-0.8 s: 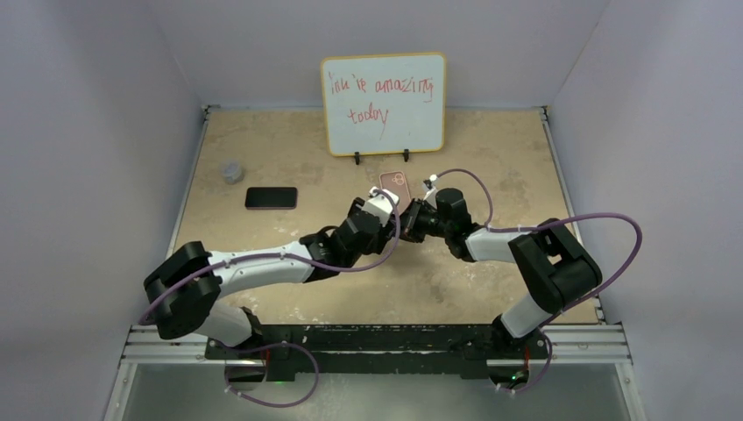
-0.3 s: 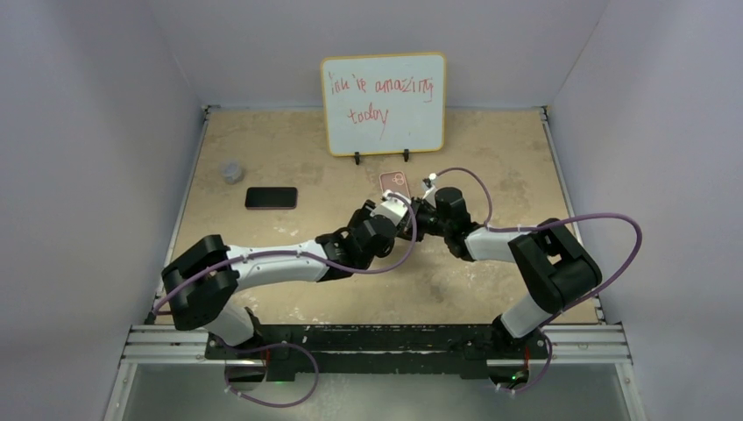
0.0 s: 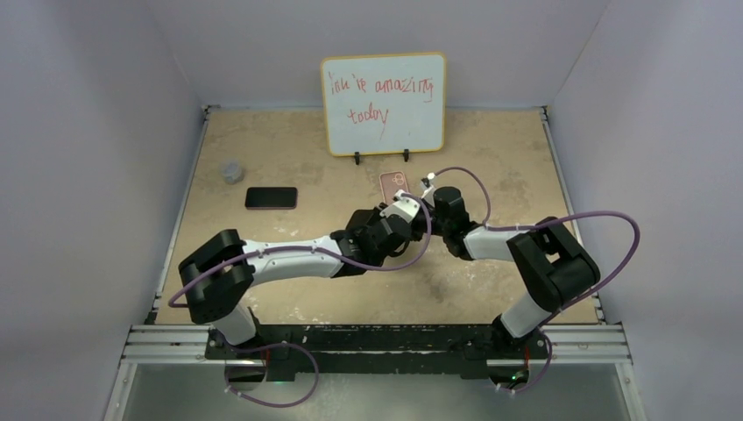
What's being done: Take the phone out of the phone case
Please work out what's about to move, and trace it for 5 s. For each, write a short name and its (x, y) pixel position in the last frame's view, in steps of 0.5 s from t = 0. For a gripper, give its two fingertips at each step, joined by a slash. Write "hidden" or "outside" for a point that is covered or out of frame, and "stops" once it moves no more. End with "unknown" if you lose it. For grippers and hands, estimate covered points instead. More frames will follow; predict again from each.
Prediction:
phone with black screen: (373, 221) (370, 218) hidden hidden (309, 210) (277, 217) (272, 217) (286, 217) hidden hidden (301, 210)
robot's left gripper: (376, 219)/(382, 223) (367, 214)/(369, 215) (362, 206)/(364, 208) (359, 207)/(361, 208) (315, 206)/(317, 207) (287, 212)/(289, 214) (283, 215)/(284, 216) (279, 216)/(280, 218) (285, 221)/(287, 225) (286, 212)/(297, 227) (289, 212)/(303, 229)
robot's right gripper: (380, 228)/(380, 229) (380, 230)/(380, 231) (381, 232)/(382, 232) (382, 231)/(382, 232) (389, 226)/(390, 226) (394, 223)/(395, 223) (389, 228)/(389, 229) (387, 230)/(388, 230) (387, 230)/(387, 230) (389, 229)/(390, 230) (392, 224)/(392, 224)

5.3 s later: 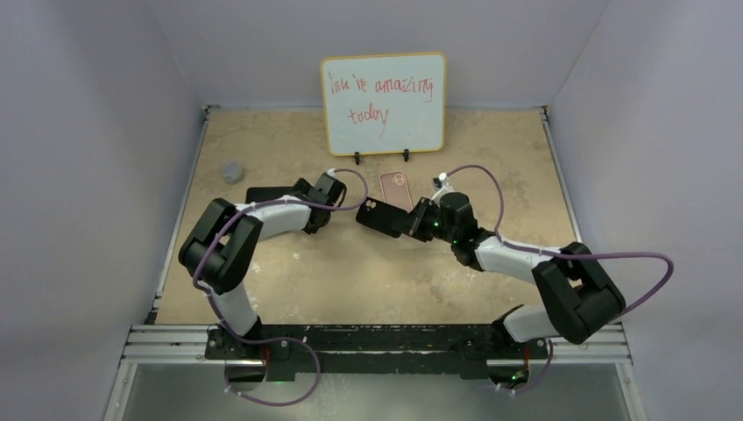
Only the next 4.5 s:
black phone case: (382, 217) (388, 213) (398, 206) (413, 198) (441, 193) (437, 191) stops
phone with black screen: (282, 202) (274, 217) (268, 224) stops
robot's left gripper: (281, 206)/(297, 220) (288, 209)/(308, 222) (245, 233)/(269, 219) (245, 255)/(261, 233) (248, 235)/(262, 213) (246, 227)/(260, 205) (225, 187)/(252, 168) (226, 186)/(261, 176) (230, 188)/(268, 183) (206, 194)/(246, 186)
robot's right gripper: (393, 225)/(394, 225) (396, 222)/(397, 222) (407, 216)/(407, 216) (420, 208)/(421, 208) (446, 205)/(446, 205) (448, 200)/(449, 201) (435, 198)/(437, 200) (429, 200)/(444, 218) (449, 203)/(474, 221) (498, 187)/(534, 201)

